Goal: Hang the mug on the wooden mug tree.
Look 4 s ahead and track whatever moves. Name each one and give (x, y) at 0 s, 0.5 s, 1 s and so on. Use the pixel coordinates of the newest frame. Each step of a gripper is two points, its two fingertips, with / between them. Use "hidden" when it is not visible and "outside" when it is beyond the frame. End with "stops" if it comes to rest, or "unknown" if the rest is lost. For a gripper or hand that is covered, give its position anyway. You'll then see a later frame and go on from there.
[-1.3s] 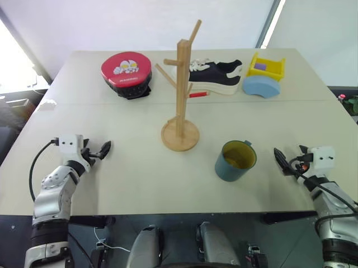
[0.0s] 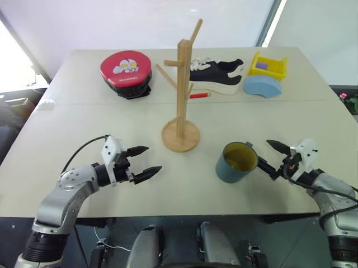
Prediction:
blue mug with olive interior: (237, 162) (237, 162) (235, 162) (224, 153) (214, 139) (207, 121) (199, 115) (196, 118) (196, 117)
left gripper: (149, 148)/(162, 166) (152, 150)/(165, 169) (153, 149)/(166, 169) (153, 147)/(166, 167) (154, 142)/(167, 163) (155, 134)/(168, 155) (156, 124)/(169, 147) (157, 120)/(170, 144) (137, 123)/(153, 139)
right gripper: (251, 154)/(266, 141) (246, 154)/(255, 136) (241, 151)/(245, 139) (231, 139)/(233, 132) (222, 121)/(224, 118) (216, 102)/(217, 99) (207, 95)/(209, 92) (202, 102)/(207, 86) (228, 102)/(244, 84)

